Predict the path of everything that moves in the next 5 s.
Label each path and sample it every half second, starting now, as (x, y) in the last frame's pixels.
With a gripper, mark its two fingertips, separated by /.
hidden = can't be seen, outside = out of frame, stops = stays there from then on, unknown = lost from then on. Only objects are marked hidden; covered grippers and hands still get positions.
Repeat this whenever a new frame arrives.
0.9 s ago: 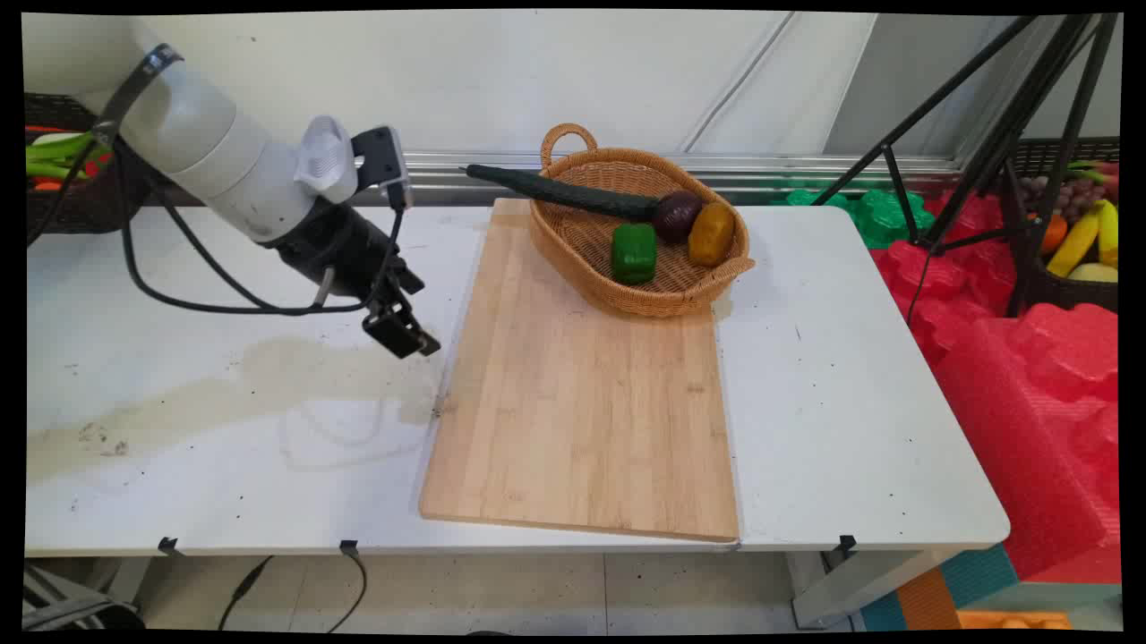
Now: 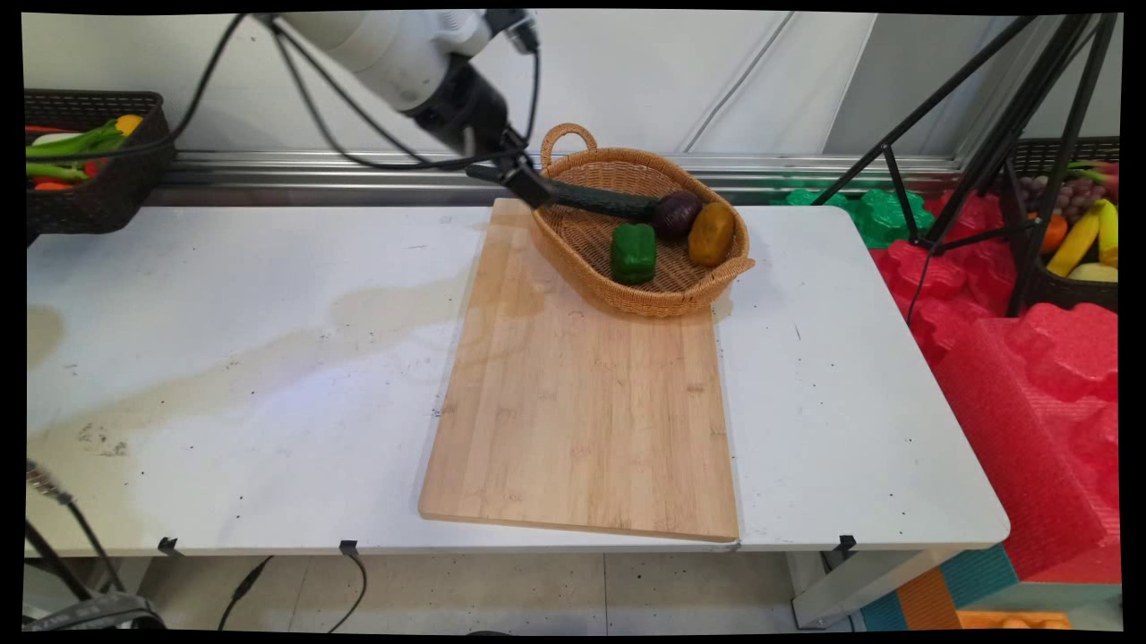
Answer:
long dark green cucumber: (566, 193) (566, 193) (566, 192) (564, 182) (562, 171) (559, 176) (556, 209) (550, 277) (548, 359) (552, 411) (557, 437)
black robot gripper: (541, 202)/(532, 170) (569, 202)/(564, 176) (593, 201)/(593, 180) (591, 193)/(592, 173) (590, 186)/(591, 167) (586, 193)/(588, 174) (577, 230)/(580, 208) (560, 305)/(566, 278) (548, 391)/(556, 360) (546, 438)/(555, 408) (548, 458)/(557, 429)

